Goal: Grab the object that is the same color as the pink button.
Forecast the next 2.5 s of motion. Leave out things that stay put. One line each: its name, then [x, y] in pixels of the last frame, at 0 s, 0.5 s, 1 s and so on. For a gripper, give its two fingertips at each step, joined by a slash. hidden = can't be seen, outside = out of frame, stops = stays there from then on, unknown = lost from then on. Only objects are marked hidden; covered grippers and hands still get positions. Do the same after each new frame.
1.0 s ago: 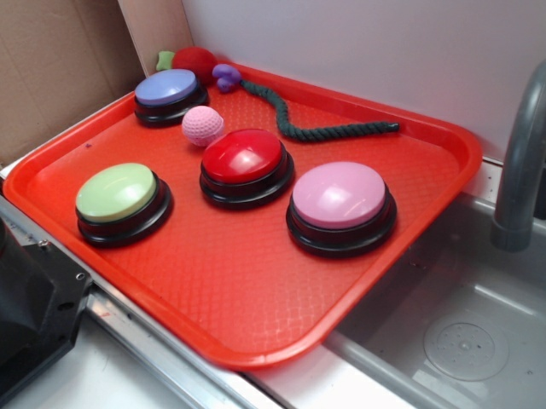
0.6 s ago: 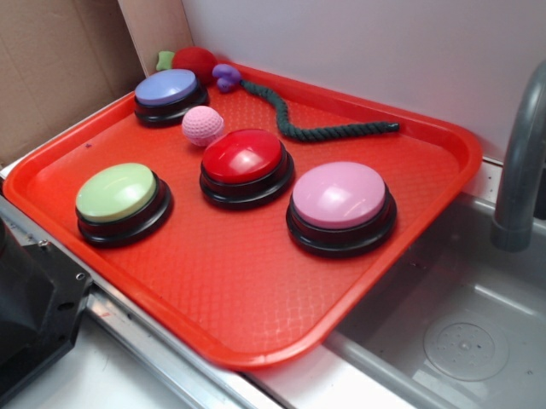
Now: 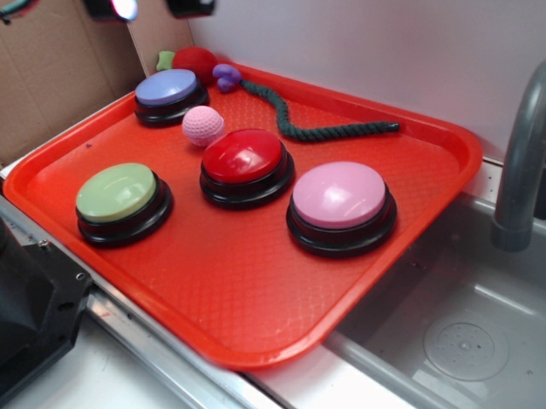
pink dimpled ball: [203, 126] [203, 126] [207, 128] [217, 132] [223, 130] [205, 115]
robot's right gripper: [101, 46]/[158, 36] [136, 90]/[191, 81] [133, 126]/[184, 115] [169, 149]/[215, 140] [185, 150]/[224, 146] [134, 103]/[166, 97]

